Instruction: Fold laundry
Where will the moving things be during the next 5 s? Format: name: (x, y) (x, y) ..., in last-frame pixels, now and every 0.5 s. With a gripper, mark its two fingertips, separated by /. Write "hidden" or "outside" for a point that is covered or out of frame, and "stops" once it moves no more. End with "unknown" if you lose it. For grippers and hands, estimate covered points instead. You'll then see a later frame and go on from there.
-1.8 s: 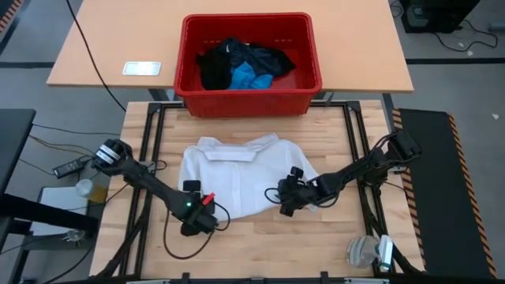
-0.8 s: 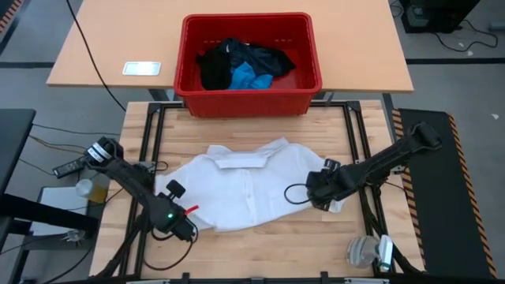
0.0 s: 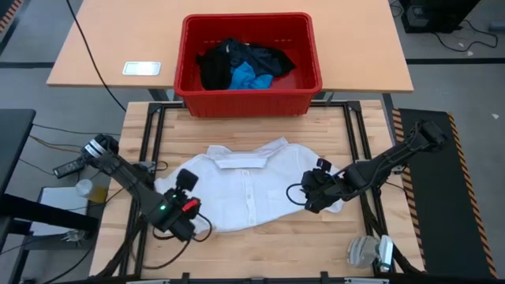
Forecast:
robot's left gripper: (191, 181)/(185, 192) (212, 161)/(207, 169) (214, 152)/(210, 161) (215, 154)/(214, 155) (215, 187)/(215, 187) (214, 241)/(213, 241) (210, 264)/(210, 264) (209, 266)/(208, 267) (205, 270)/(204, 271) (211, 265)/(207, 269) (214, 242)/(204, 256)
robot's right gripper: (301, 190)/(304, 179) (291, 194)/(294, 183) (288, 197)/(291, 186) (287, 198)/(289, 187) (287, 194)/(288, 183) (268, 191)/(270, 177) (265, 177)/(268, 167) (271, 159)/(277, 151) (283, 144)/(289, 137) (283, 139)/(289, 133) (274, 177)/(277, 169)

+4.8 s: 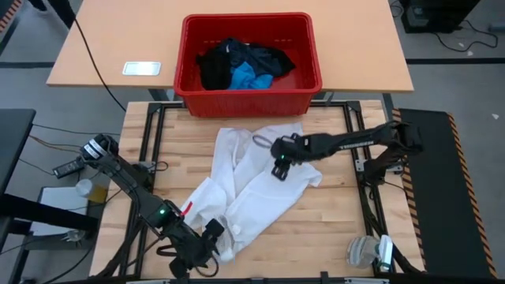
white collared shirt: (247, 187) (250, 191) (253, 194) (255, 196) (257, 198) (255, 198) (254, 197) (255, 197) stops
robot's left gripper: (219, 254)/(208, 266) (222, 202)/(217, 214) (229, 164)/(227, 174) (232, 156)/(230, 165) (243, 159)/(241, 168) (219, 148)/(220, 156) (213, 143)/(214, 152) (237, 168)/(235, 178) (230, 163)/(229, 171) (226, 155)/(226, 163) (224, 154)/(222, 164)
robot's right gripper: (276, 163)/(280, 155) (279, 191)/(283, 183) (293, 208)/(297, 200) (305, 225)/(307, 215) (293, 207)/(296, 197) (284, 212)/(286, 202) (306, 225)/(308, 215) (279, 202)/(282, 193) (269, 214)/(269, 205) (308, 254)/(308, 246) (312, 251)/(313, 244)

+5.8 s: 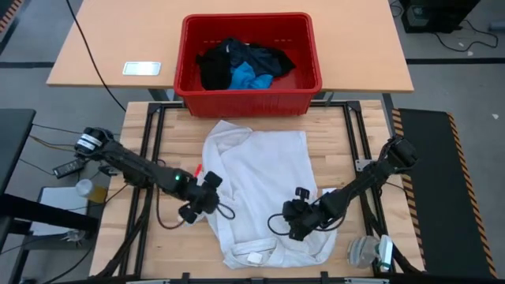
robot's left gripper: (216, 196)/(210, 205) (223, 199)/(218, 205) (208, 238)/(208, 238) (179, 267)/(178, 267) (188, 256)/(187, 258) (206, 224)/(203, 235) (221, 159)/(222, 169) (222, 138)/(224, 147) (218, 134)/(220, 142) (212, 126)/(215, 135) (221, 175)/(219, 185)
robot's right gripper: (286, 218)/(287, 211) (284, 217)/(285, 210) (282, 195)/(284, 189) (284, 166)/(288, 161) (288, 156)/(291, 151) (285, 183)/(288, 178) (288, 205)/(292, 200) (300, 235)/(302, 229) (298, 225)/(301, 219) (306, 221)/(309, 215) (305, 221)/(307, 215)

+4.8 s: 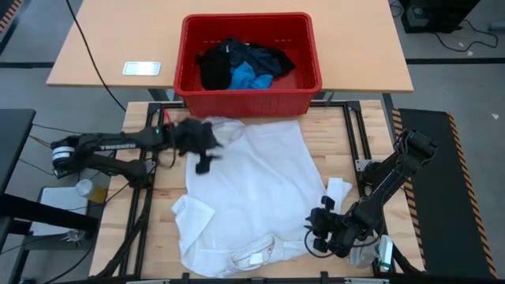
white collared shirt: (253, 200) (253, 200) (253, 200) (253, 200) (253, 200) (253, 200) (254, 200) (254, 200) (255, 200) (260, 199) (264, 198)
robot's left gripper: (224, 150)/(224, 159) (207, 198)/(206, 209) (203, 214)/(204, 225) (209, 214)/(209, 224) (205, 209)/(205, 219) (199, 211)/(199, 214) (207, 212)/(207, 212) (213, 213)/(213, 213) (217, 210)/(217, 210) (237, 220)/(236, 221) (262, 216)/(262, 217)
robot's right gripper: (305, 225)/(306, 219) (303, 219)/(306, 213) (298, 214)/(301, 208) (297, 213)/(300, 207) (297, 213)/(299, 207) (297, 213)/(299, 207) (299, 216)/(302, 210) (289, 216)/(291, 210) (309, 214)/(312, 209) (291, 220)/(293, 214) (276, 226)/(278, 219)

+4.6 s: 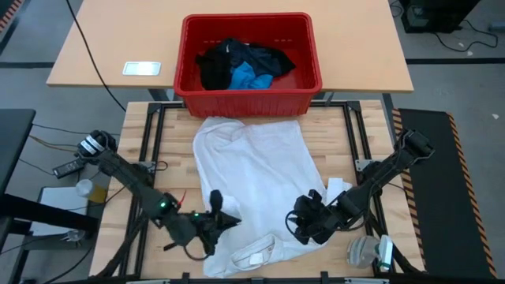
robot's left gripper: (242, 221)/(242, 221) (264, 219)/(264, 219) (276, 224)/(275, 224) (274, 234)/(272, 238) (254, 205)/(248, 217) (215, 168)/(212, 177) (210, 160)/(207, 168) (207, 157)/(204, 165) (203, 154)/(200, 161) (206, 147)/(205, 150) (207, 145)/(207, 145)
robot's right gripper: (289, 219)/(291, 213) (276, 229)/(278, 222) (275, 238)/(276, 230) (281, 237)/(282, 230) (281, 239)/(283, 232) (281, 226)/(283, 219) (270, 223)/(272, 216) (261, 230)/(262, 223) stops

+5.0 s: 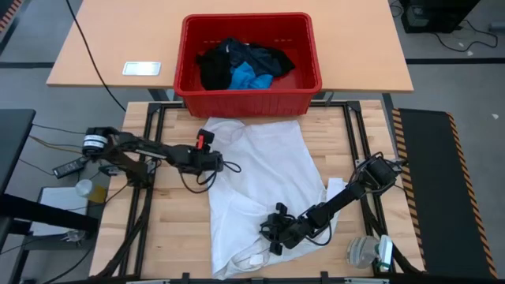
robot's left gripper: (207, 145)/(207, 145) (196, 148)/(196, 148) (193, 155)/(191, 161) (196, 147)/(196, 155) (204, 150)/(204, 151) (201, 140)/(201, 140) (202, 138)/(202, 138) (201, 143)/(201, 143) (209, 148)/(209, 148) (205, 143)/(205, 143) (207, 143)/(207, 143)
robot's right gripper: (261, 233)/(262, 227) (263, 239)/(264, 233) (268, 236)/(269, 229) (267, 233)/(268, 227) (266, 233)/(268, 227) (267, 238)/(268, 231) (249, 195)/(251, 189) (230, 152)/(233, 147) (203, 146)/(206, 142) (210, 142)/(212, 138) (234, 159)/(236, 153)

